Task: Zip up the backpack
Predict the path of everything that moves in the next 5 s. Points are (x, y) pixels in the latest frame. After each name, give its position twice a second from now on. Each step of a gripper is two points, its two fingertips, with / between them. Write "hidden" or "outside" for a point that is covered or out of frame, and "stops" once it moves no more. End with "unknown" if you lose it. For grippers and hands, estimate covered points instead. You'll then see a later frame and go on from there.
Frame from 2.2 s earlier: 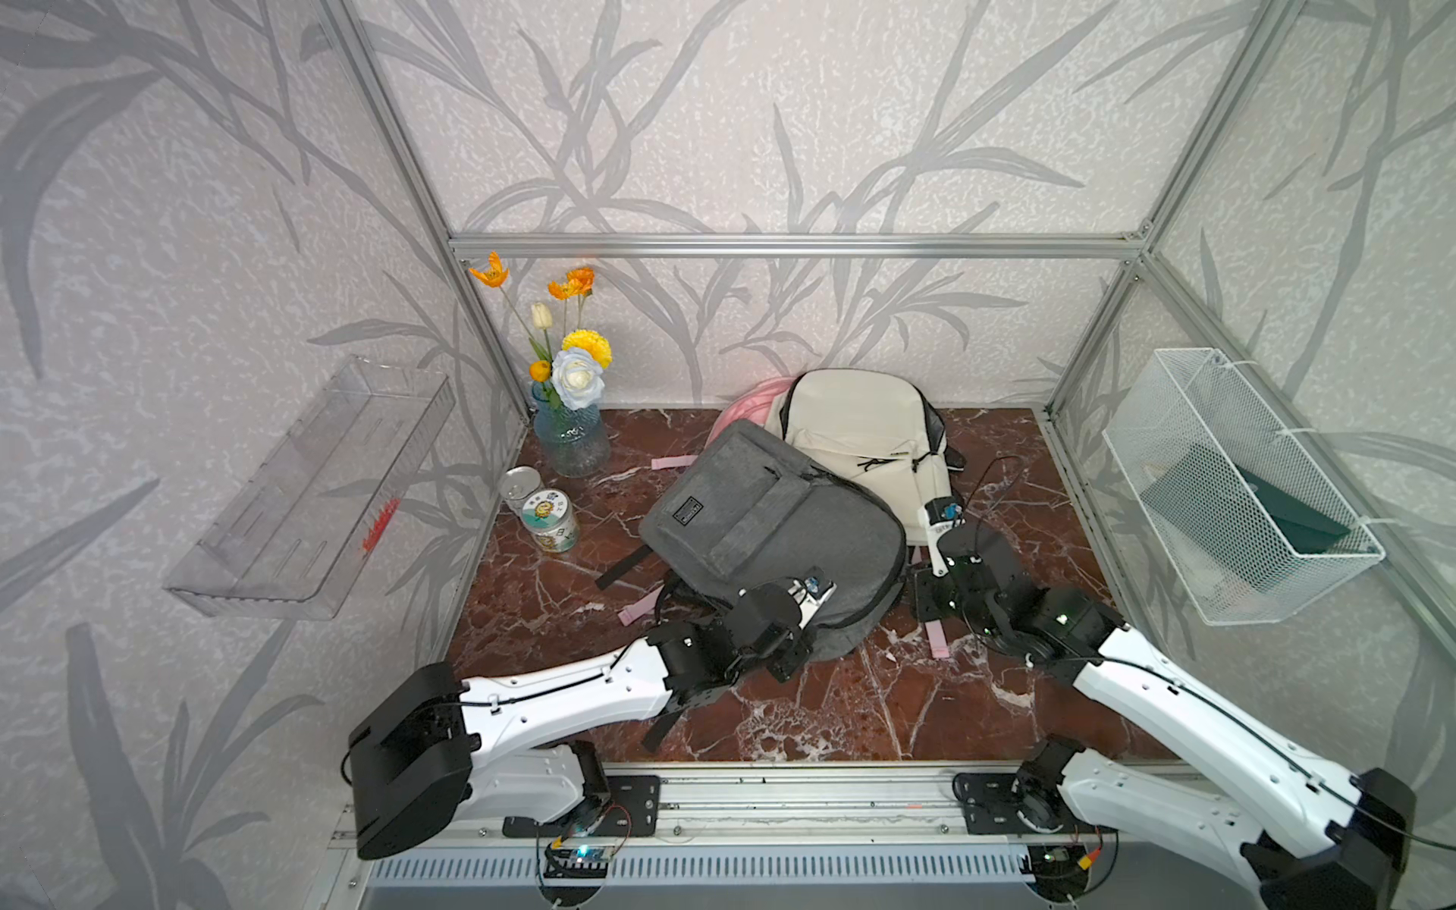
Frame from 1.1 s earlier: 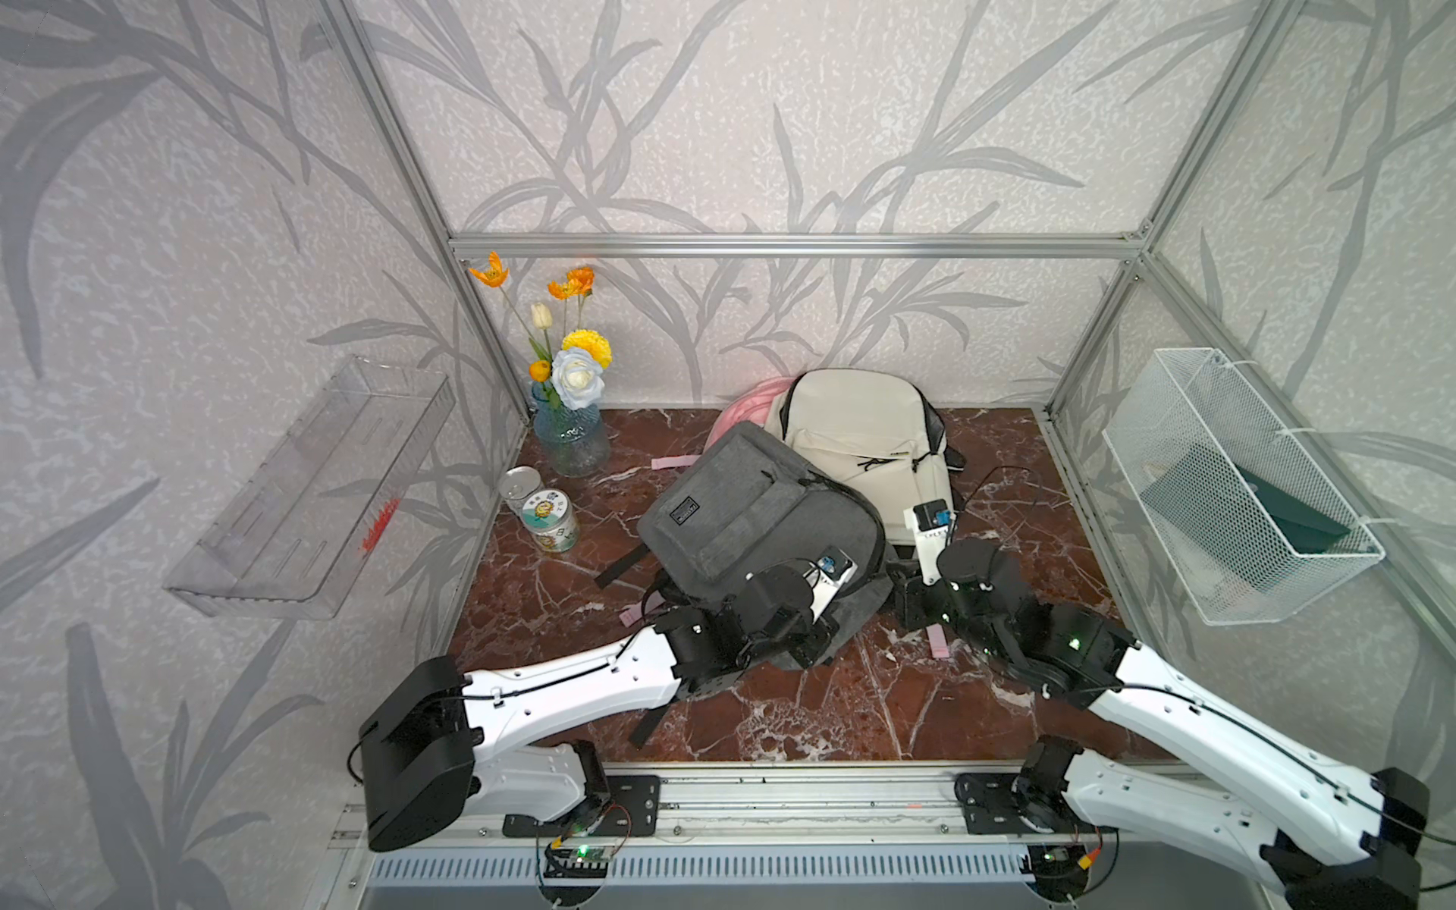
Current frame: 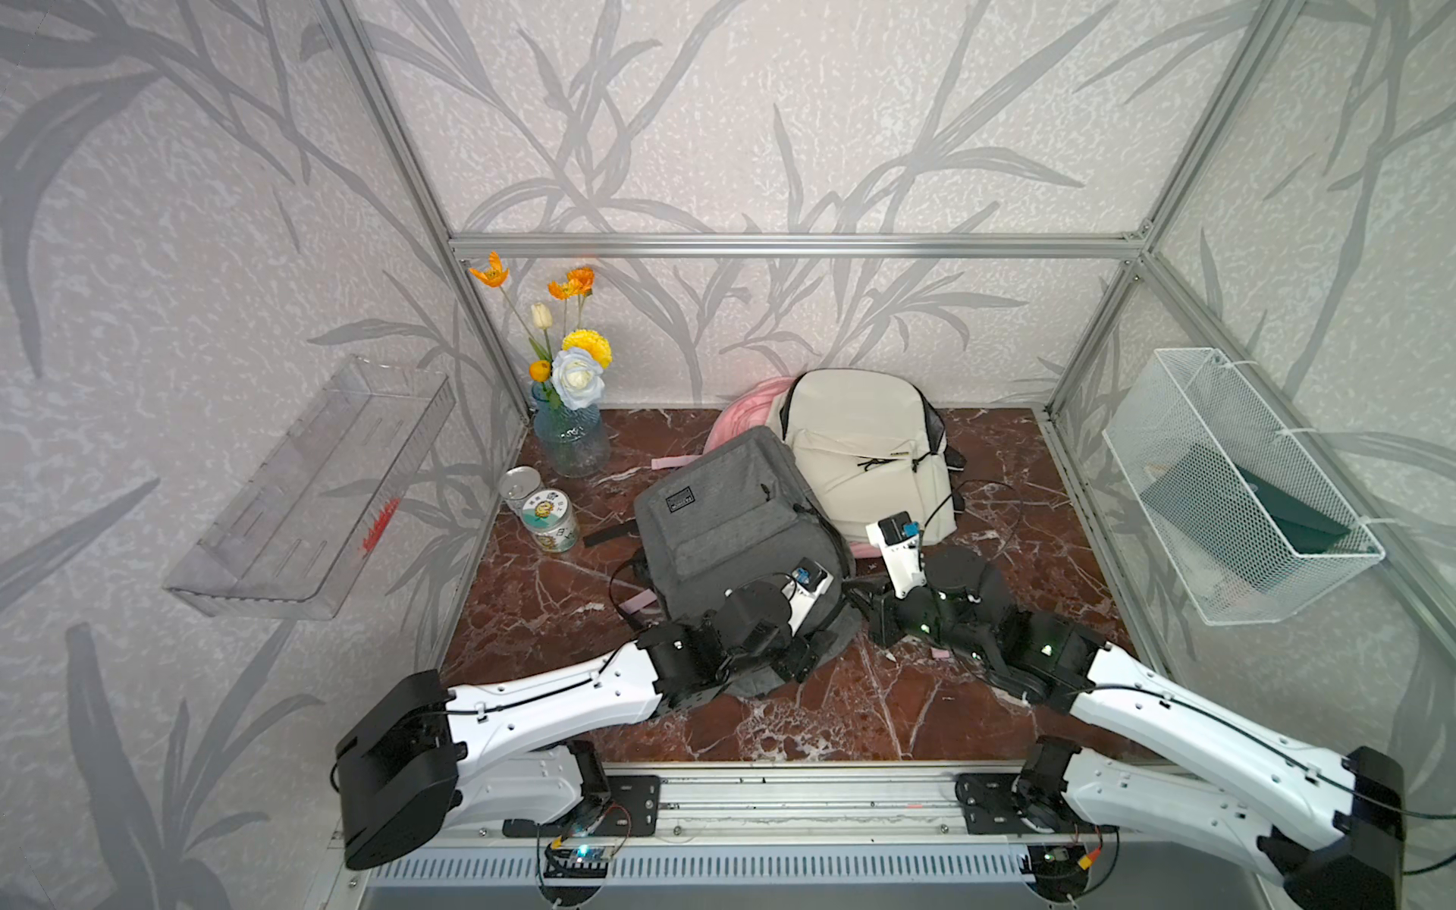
gray backpack: (746, 557) (749, 557) (749, 551) (746, 553) (741, 560) (742, 564) (748, 565) (744, 576) (736, 562) (728, 514) (739, 477)
left gripper: (824, 635)/(828, 642) (826, 630)/(830, 637) (809, 646)/(814, 652) (789, 655)/(794, 662) (769, 665)/(773, 672) (791, 643)/(796, 649) (798, 630)/(803, 637) (786, 635)/(791, 642) (777, 604)/(782, 612) (763, 519)/(768, 529) (770, 466)/(774, 475)
right gripper: (846, 587)/(849, 596) (862, 587)/(865, 596) (870, 570)/(873, 579) (867, 561)/(870, 571) (845, 550)/(849, 563) (841, 577)/(843, 588) (846, 574)/(849, 586) (831, 537)/(835, 551) (843, 503)/(849, 525) (874, 478)/(884, 516) (810, 536)/(824, 572)

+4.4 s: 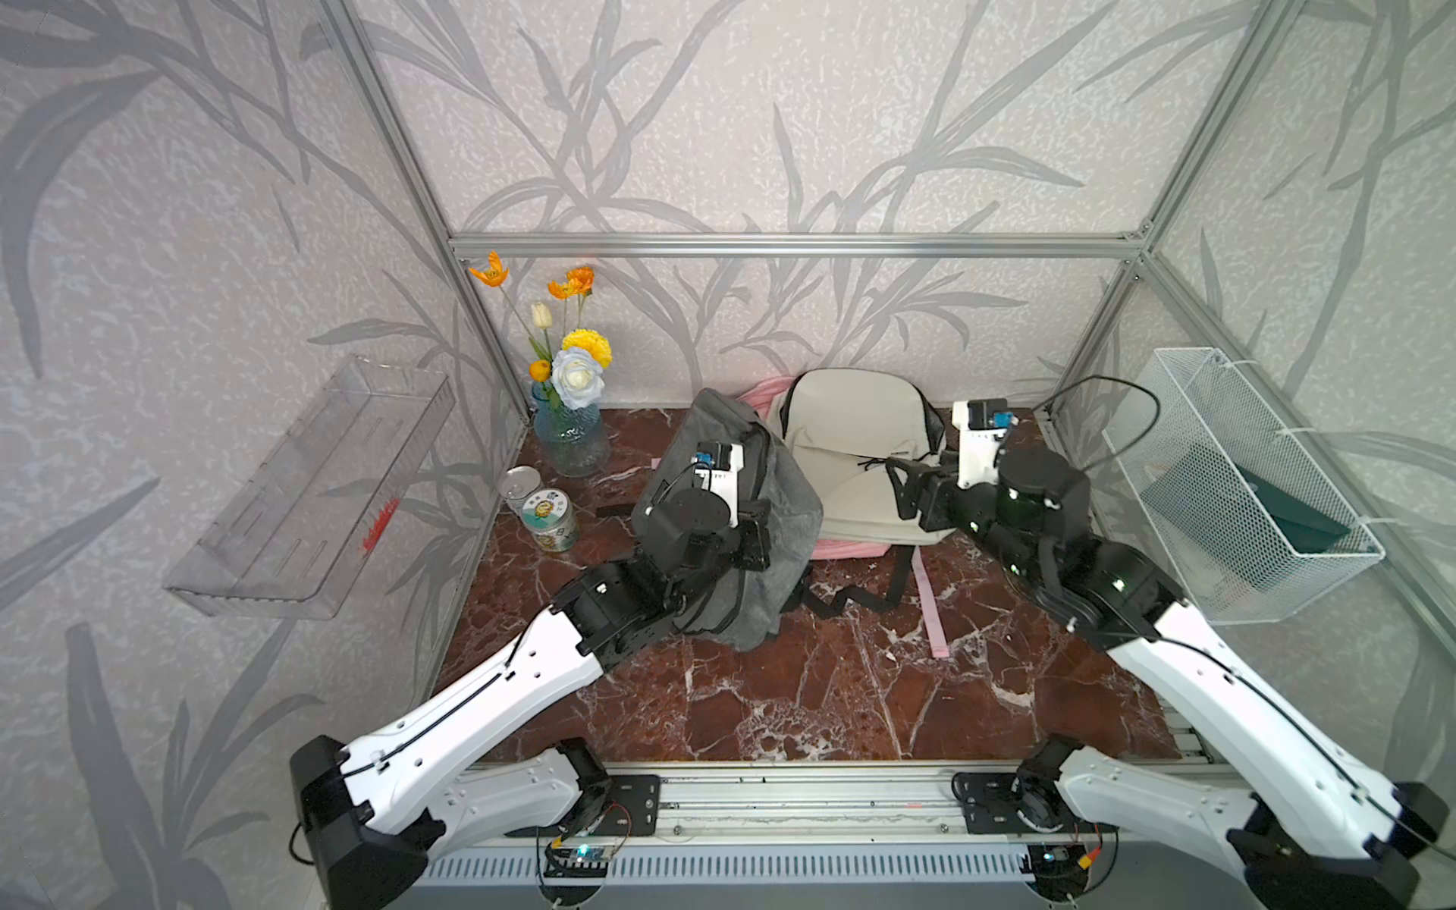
gray backpack: (726, 521) (737, 484) (746, 450) (728, 441) (728, 473) (696, 548) (649, 557) (642, 566) (636, 575) stops
left gripper: (762, 530)/(767, 539) (768, 477)/(773, 486) (773, 435)/(778, 444) (733, 446)/(737, 455) (723, 457)/(728, 466) (670, 508)/(676, 518) (630, 501)/(642, 515) (627, 492)/(647, 518) (629, 498)/(651, 529) (704, 467)/(718, 498) (788, 434)/(791, 463)
right gripper: (887, 466)/(896, 505) (823, 525)/(836, 561) (769, 553)/(785, 589) (814, 505)/(821, 539) (814, 473)/(819, 482) (760, 505)/(765, 514) (697, 467)/(701, 476) (688, 470)/(694, 481) (689, 457)/(699, 479) (812, 441)/(815, 471) (918, 461)/(911, 490)

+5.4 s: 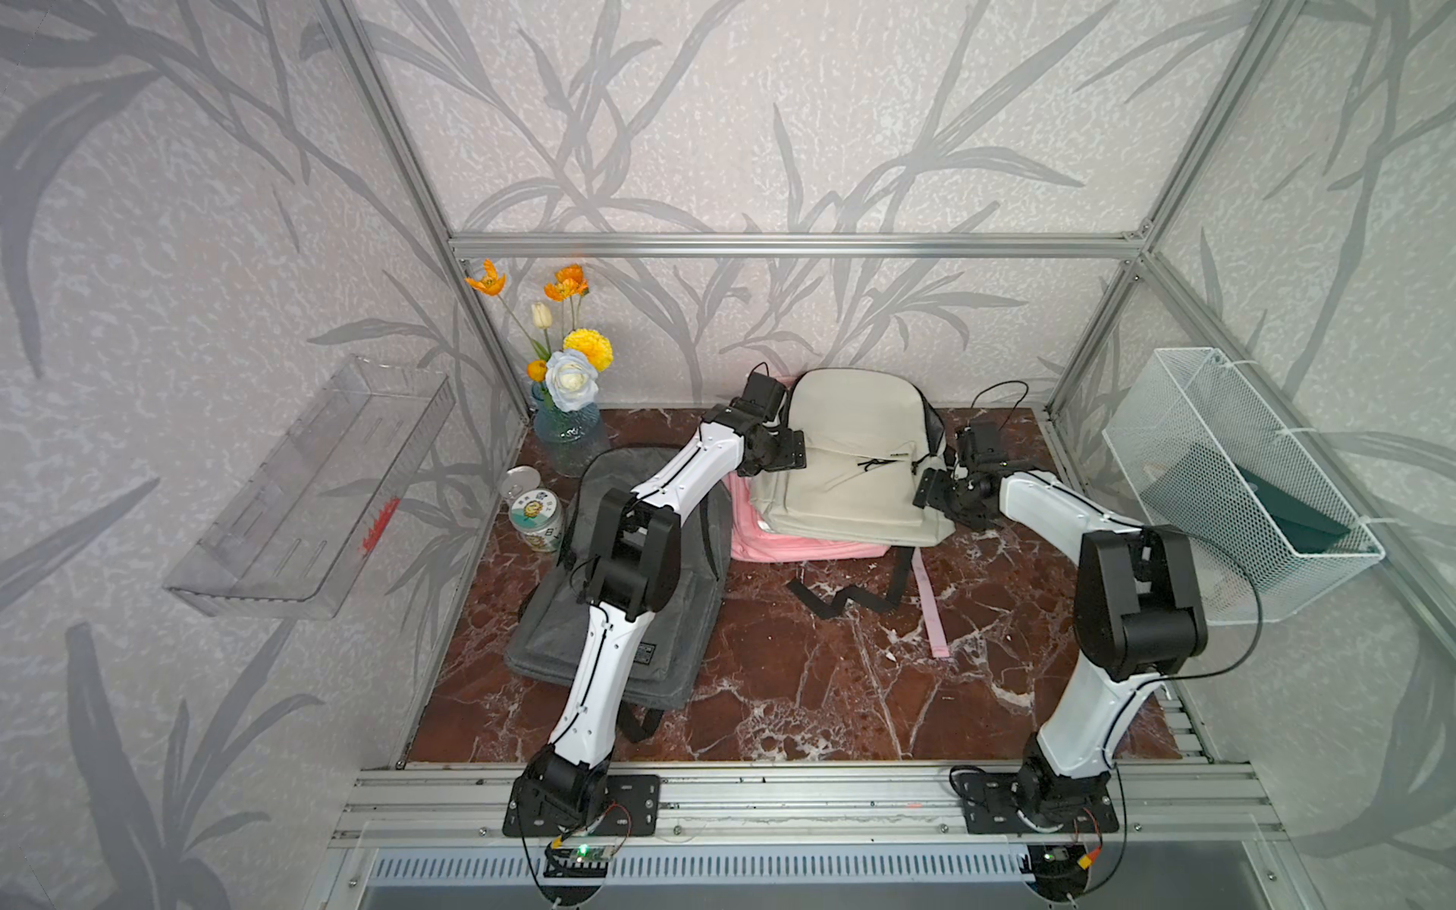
cream backpack: (855, 460) (853, 460) (868, 487) (867, 529) (862, 560) stops
left gripper: (798, 439)/(798, 466) (787, 464)/(789, 473) (795, 490)/(796, 499) (791, 536)/(791, 545) (783, 573)/(783, 582) (853, 528)/(851, 555) (880, 560)/(876, 578) stops
right gripper: (921, 478)/(917, 503) (926, 489)/(924, 500) (947, 528)/(945, 540) (946, 572)/(945, 584) (942, 587)/(942, 598) (940, 564)/(937, 589) (933, 578)/(931, 596) (930, 578)/(929, 595) (928, 578)/(927, 595) (926, 578)/(926, 594) (916, 583)/(916, 599)

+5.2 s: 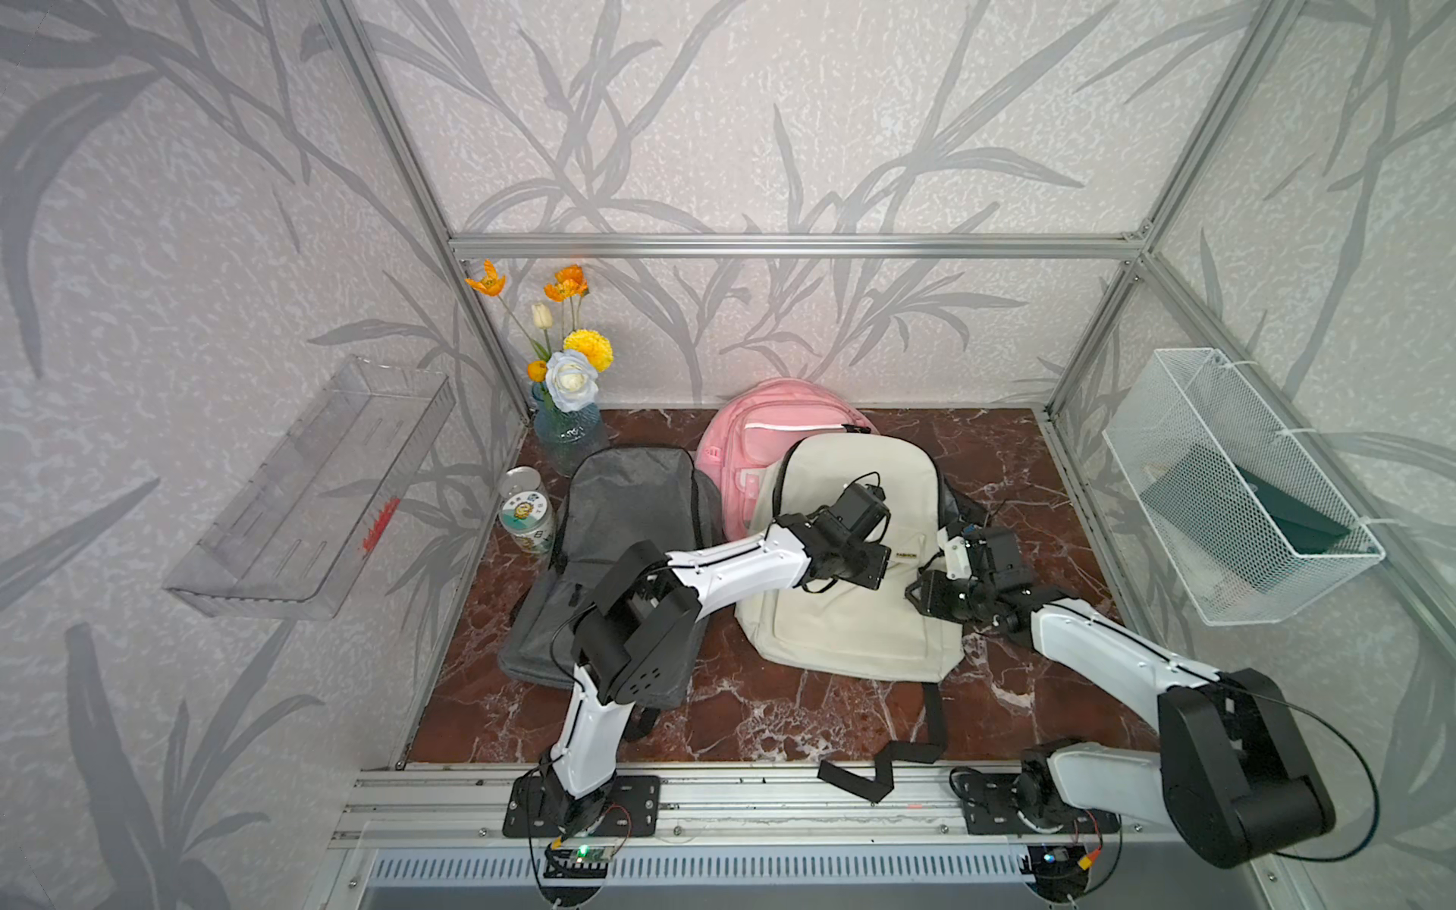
left gripper: (880, 569)/(878, 578) (878, 571)/(875, 580) (865, 571)/(863, 580) (853, 568)/(851, 577) (832, 563)/(830, 572) (804, 560)/(802, 569) (781, 542)/(779, 551) (787, 504)/(787, 513) (798, 468)/(798, 477) (789, 469)/(789, 478) (802, 454)/(799, 466)
right gripper: (912, 585)/(912, 601) (914, 582)/(914, 593) (922, 581)/(922, 592) (925, 583)/(925, 594) (928, 585)/(928, 596) (927, 584)/(927, 595) (924, 581)/(924, 592) (920, 577)/(920, 588) (911, 578)/(911, 590) (900, 579)/(900, 591) (885, 570)/(886, 588)

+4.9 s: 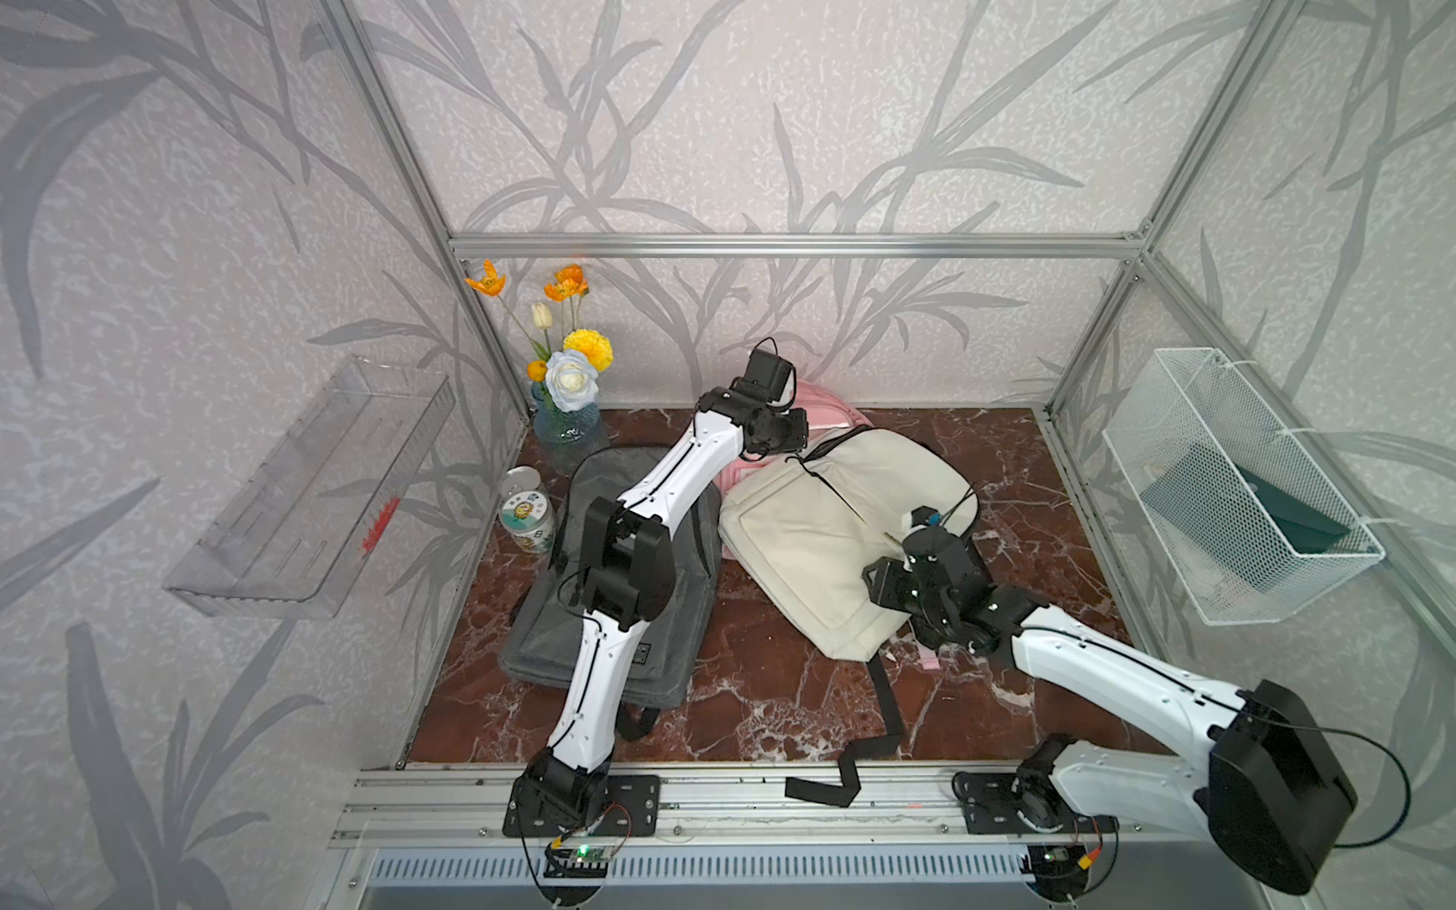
left gripper: (798, 444)/(796, 453) (817, 494)/(812, 521) (796, 560)/(792, 587) (798, 564)/(794, 587) (798, 564)/(796, 573) (808, 526)/(805, 535) (883, 601)/(867, 626) (896, 606)/(881, 630) (897, 612)/(885, 627) (865, 609)/(857, 621) (865, 605)/(857, 615)
right gripper: (869, 573)/(871, 589) (949, 555)/(946, 582) (919, 571)/(919, 594) (921, 580)/(921, 596) (933, 582)/(933, 594) (915, 605)/(915, 617) (928, 603)/(928, 614) (928, 601)/(928, 612) (932, 600)/(932, 612) (955, 598)/(954, 609) (966, 597)/(964, 608)

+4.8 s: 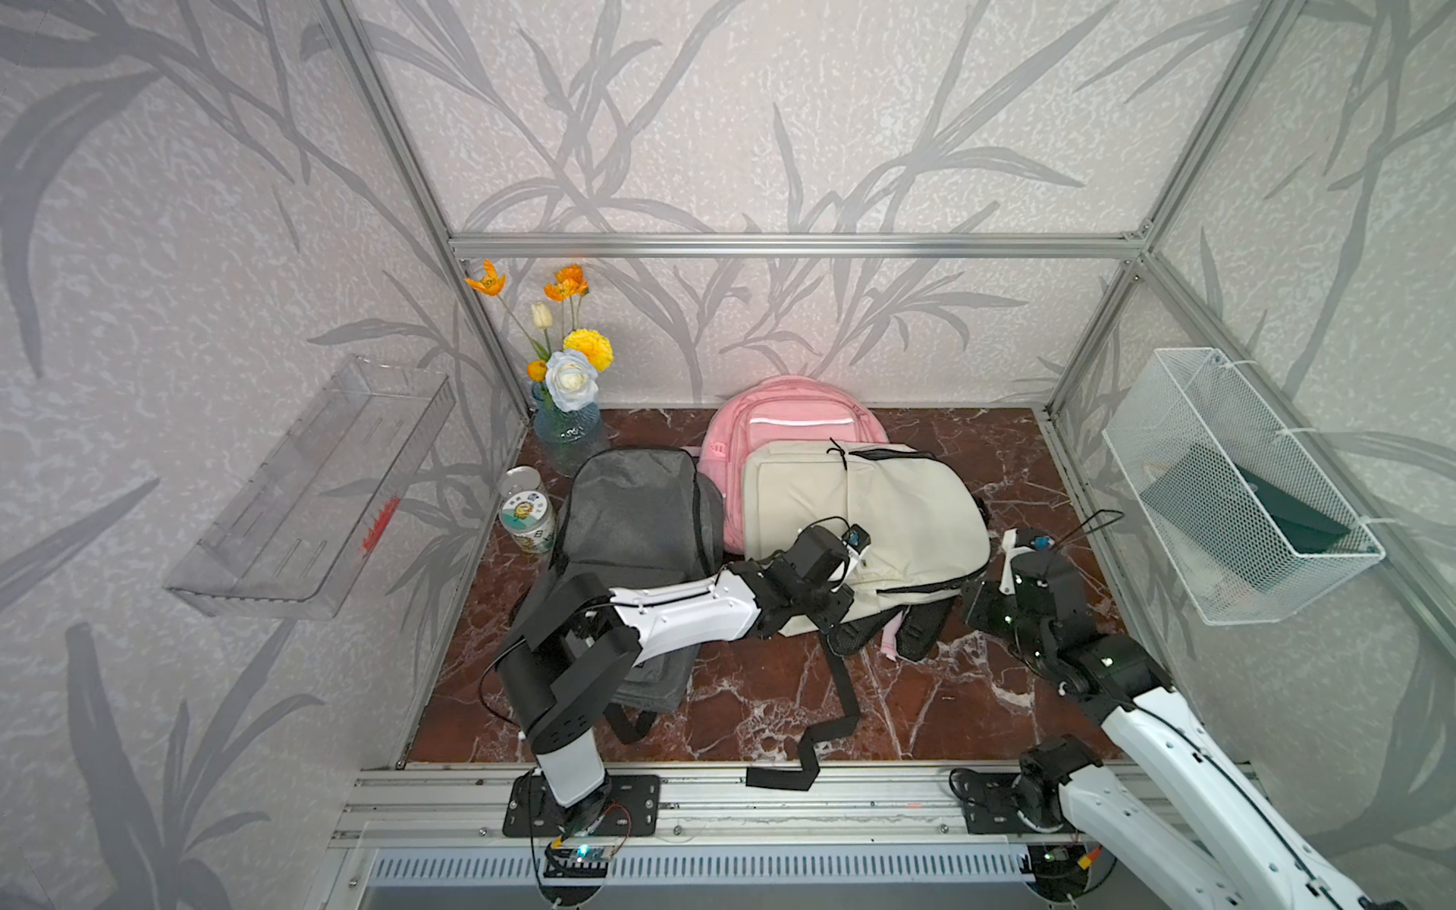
left gripper: (846, 607)/(840, 617) (892, 600)/(884, 614) (917, 597)/(909, 611) (904, 600)/(897, 611) (900, 593)/(893, 604) (906, 590)/(900, 602) (920, 599)/(913, 610) (929, 605)/(922, 617) (921, 606)/(914, 618) (912, 607)/(905, 619) (900, 607)/(893, 619)

